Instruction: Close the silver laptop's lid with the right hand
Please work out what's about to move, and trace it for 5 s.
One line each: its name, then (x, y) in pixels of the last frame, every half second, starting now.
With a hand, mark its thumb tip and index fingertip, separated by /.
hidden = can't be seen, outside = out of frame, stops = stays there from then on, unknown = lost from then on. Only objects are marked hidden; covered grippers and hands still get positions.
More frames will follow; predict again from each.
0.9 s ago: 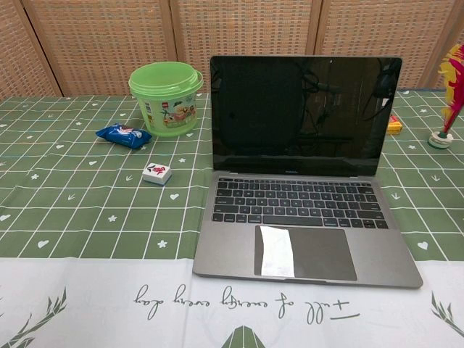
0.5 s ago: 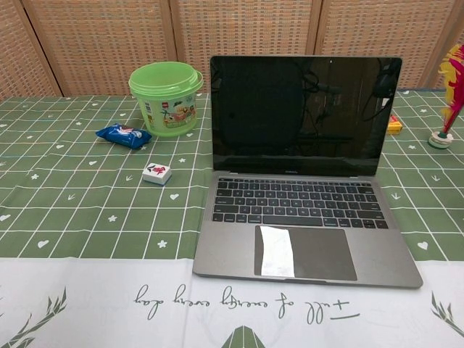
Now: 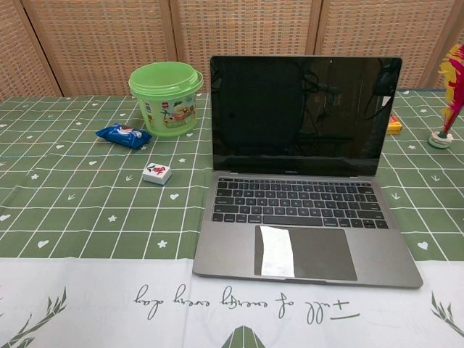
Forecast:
silver laptop: (303, 171) (303, 171) (303, 171) (303, 171) (303, 171) (302, 170) (302, 174) (303, 181) (304, 186) (304, 193) (304, 206)
black five-fingered robot hand: outside outside (429, 72)/(431, 40) (400, 83)/(406, 56) (391, 84)/(397, 64) (387, 72)/(390, 57) (392, 70)/(386, 58) (400, 79)/(392, 67) (409, 92)/(400, 77) (406, 105)/(386, 91) (404, 126)/(371, 121)

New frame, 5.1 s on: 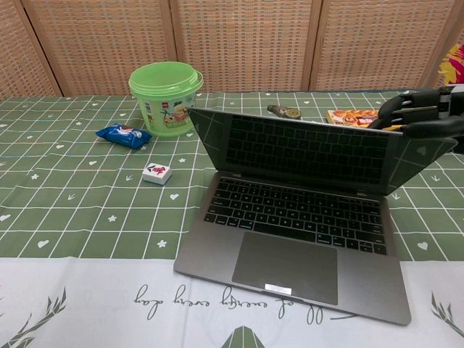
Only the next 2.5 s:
silver laptop: (304, 209) (301, 230) (299, 241) (297, 243) stops
black five-fingered robot hand: (403, 130)/(368, 128) (397, 153)/(362, 156) (389, 186)/(349, 189) (370, 235)/(331, 231) (356, 262)/(323, 256) (369, 239)/(325, 207)

